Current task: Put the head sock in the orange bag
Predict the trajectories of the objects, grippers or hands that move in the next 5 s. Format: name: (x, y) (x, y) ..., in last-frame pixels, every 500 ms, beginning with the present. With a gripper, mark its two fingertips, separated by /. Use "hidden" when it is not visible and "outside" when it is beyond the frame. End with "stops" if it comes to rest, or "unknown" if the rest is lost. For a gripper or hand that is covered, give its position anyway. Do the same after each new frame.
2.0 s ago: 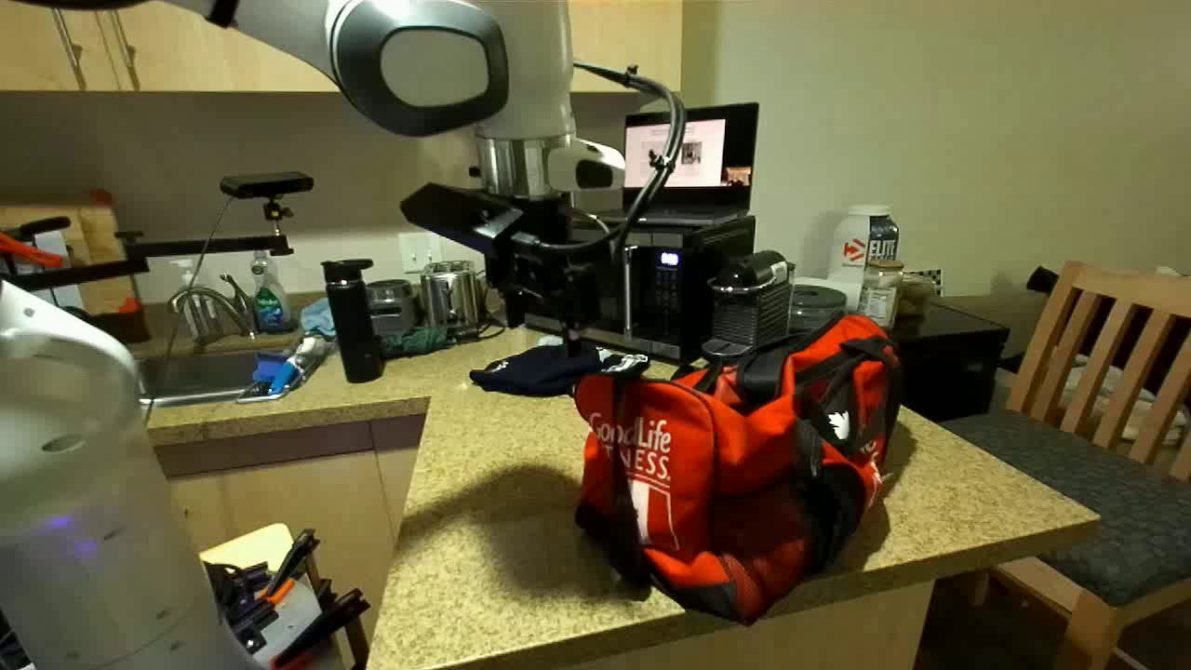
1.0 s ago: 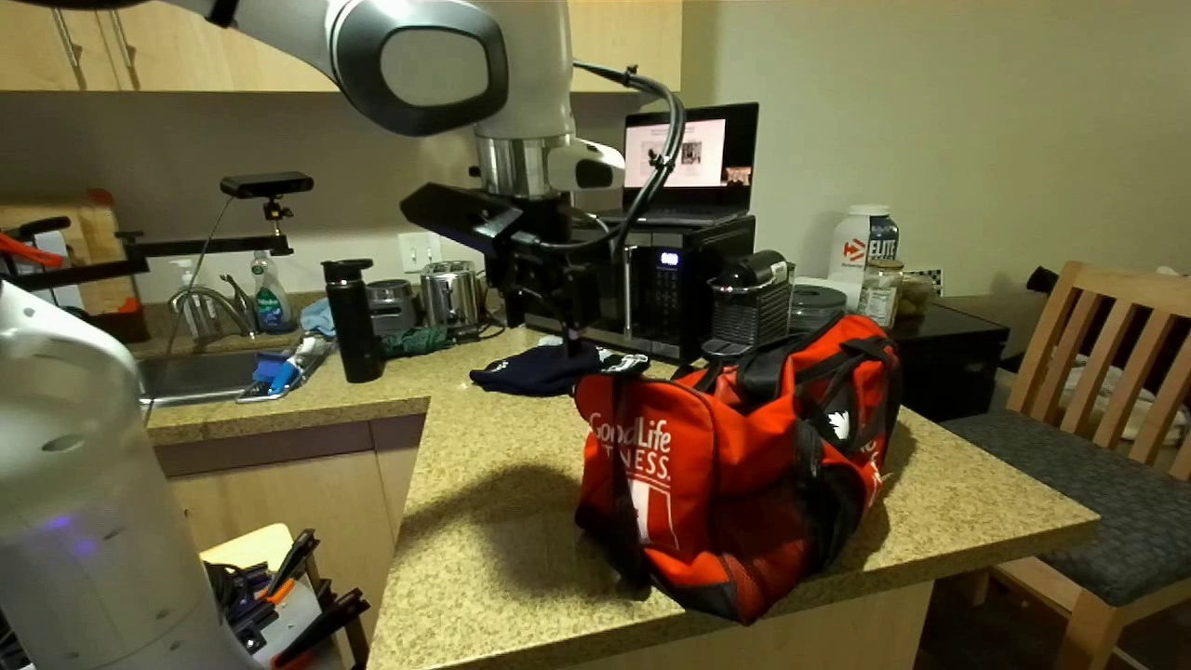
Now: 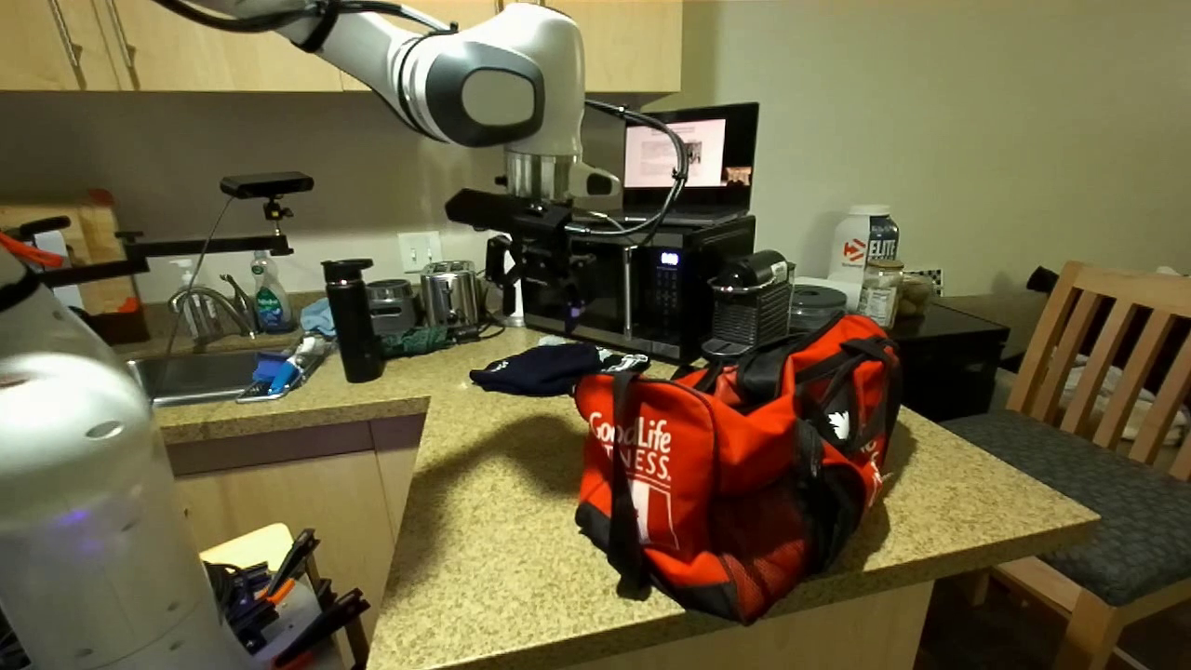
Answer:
gripper: (568, 331)/(512, 316) (579, 327)/(524, 314) (597, 320)/(543, 309) (622, 329)/(568, 321) (614, 334)/(560, 329) (607, 325)/(553, 320) (576, 324)/(525, 317) (573, 322)/(522, 315) (573, 333)/(524, 324) (576, 339)/(531, 330) (580, 343)/(538, 334)

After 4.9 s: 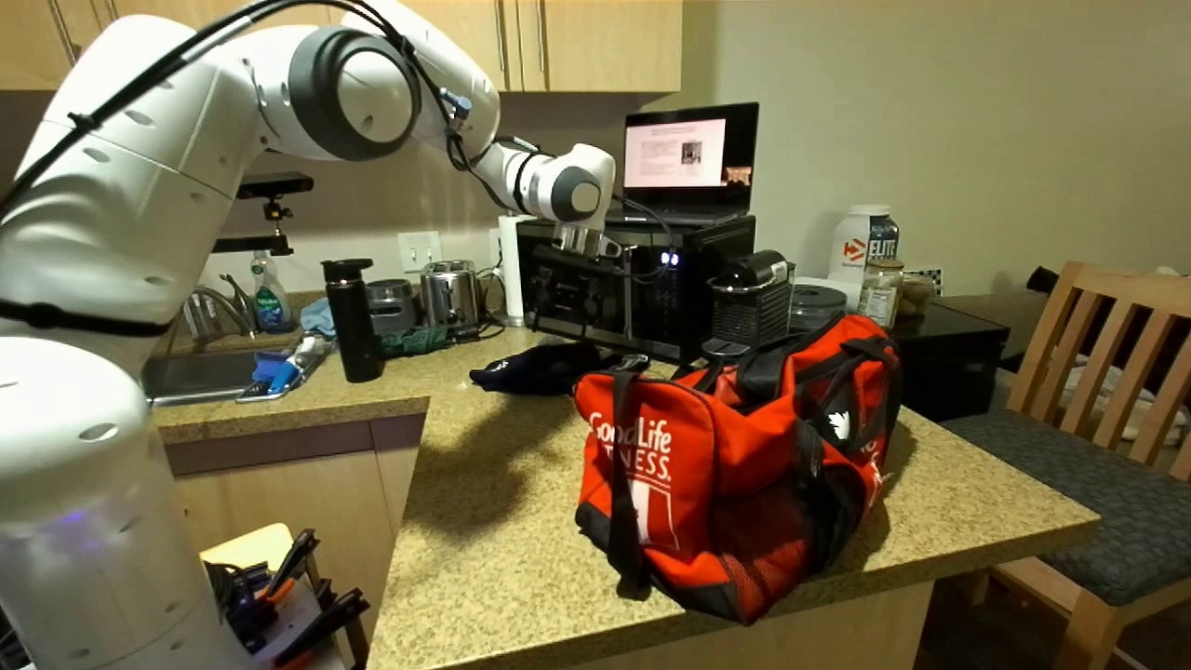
navy blue beanie: (542, 369) (542, 369) (542, 369) (542, 369) (546, 368) (561, 366) (578, 352) (600, 331) (621, 322) (643, 313) (638, 303)
gripper: (580, 342)/(538, 332) (582, 353)/(542, 342) (591, 366)/(554, 355) (582, 372)/(564, 367) (578, 366)/(577, 365) (593, 330)/(591, 329) (596, 293)/(594, 292) (606, 272)/(603, 271) (626, 261)/(623, 260) (643, 250)/(640, 249) (635, 232)/(632, 231)

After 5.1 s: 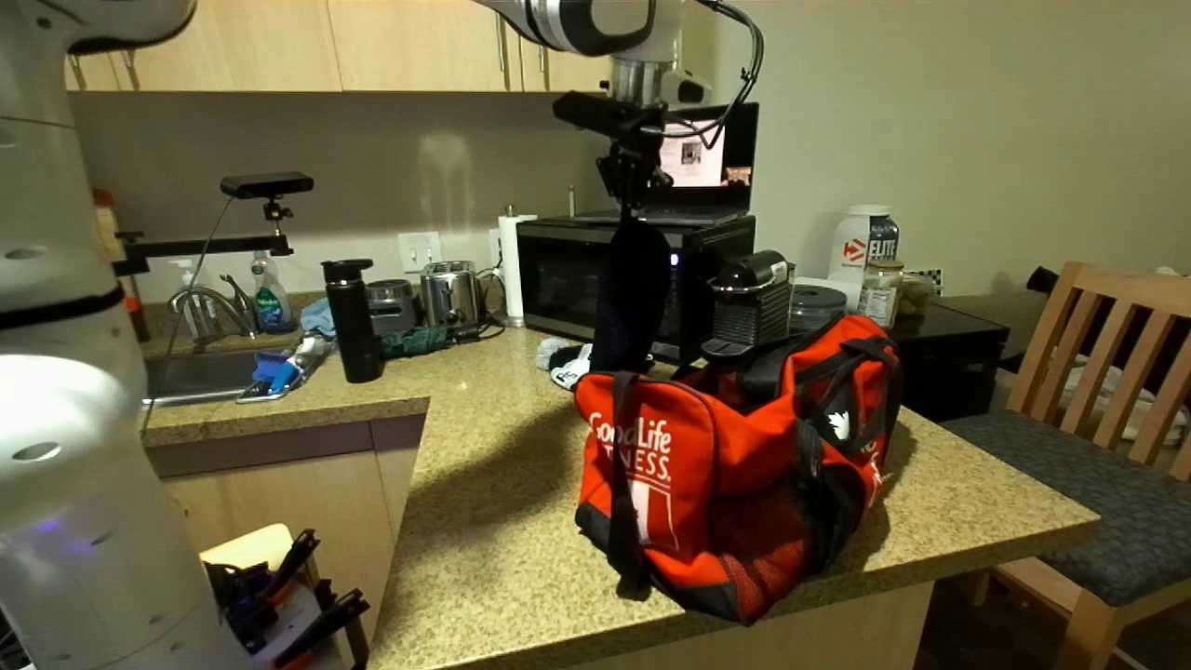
navy blue beanie: (631, 301) (587, 303) (568, 300) (577, 299) (574, 298) (571, 298) (571, 298) (612, 298) (669, 299) (725, 300) (763, 312)
gripper: (629, 230)/(626, 228) (578, 228)/(576, 227) (565, 227)/(562, 226) (570, 227)/(568, 225) (570, 227)/(568, 226) (571, 227)/(569, 226) (571, 227)/(569, 226) (599, 226)/(598, 225) (681, 221)/(680, 220) (744, 211)/(743, 210) (776, 206)/(775, 205)

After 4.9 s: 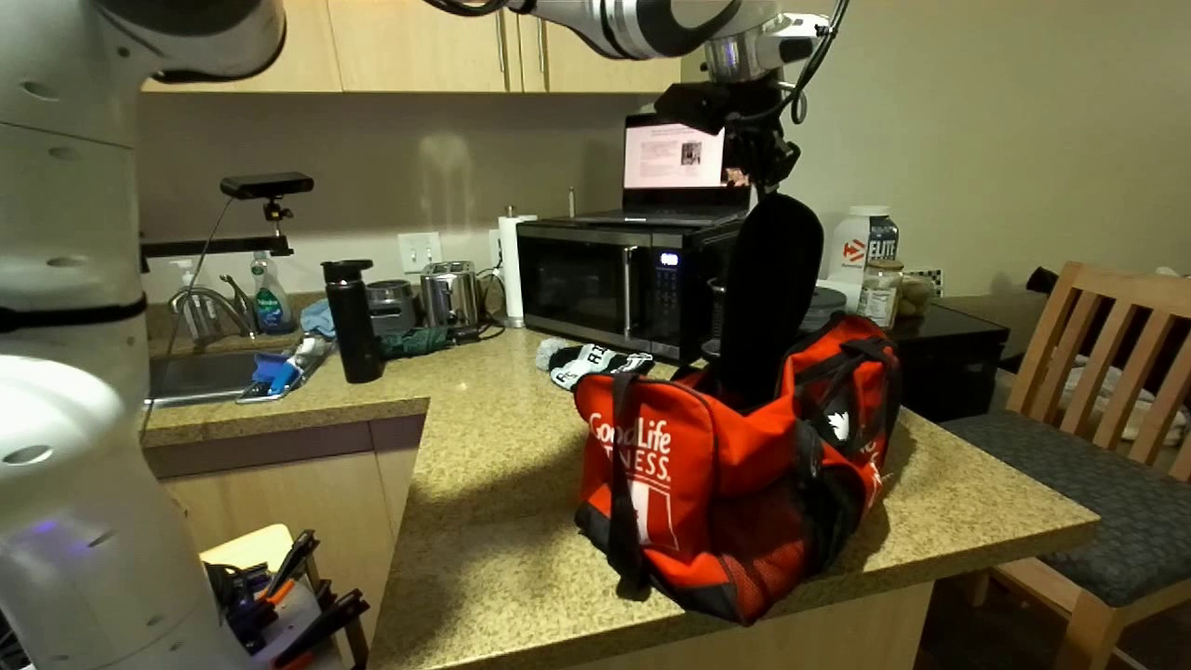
navy blue beanie: (767, 301) (755, 340) (742, 378) stops
gripper: (770, 205)/(769, 205) (787, 208)/(785, 207) (794, 217)/(780, 206) (803, 213)/(778, 191) (760, 200)/(733, 180) (721, 204)/(689, 184) (697, 229)/(660, 209) (668, 237)/(628, 218) (648, 228)/(606, 213) (632, 224)/(590, 213) (615, 224)/(574, 213)

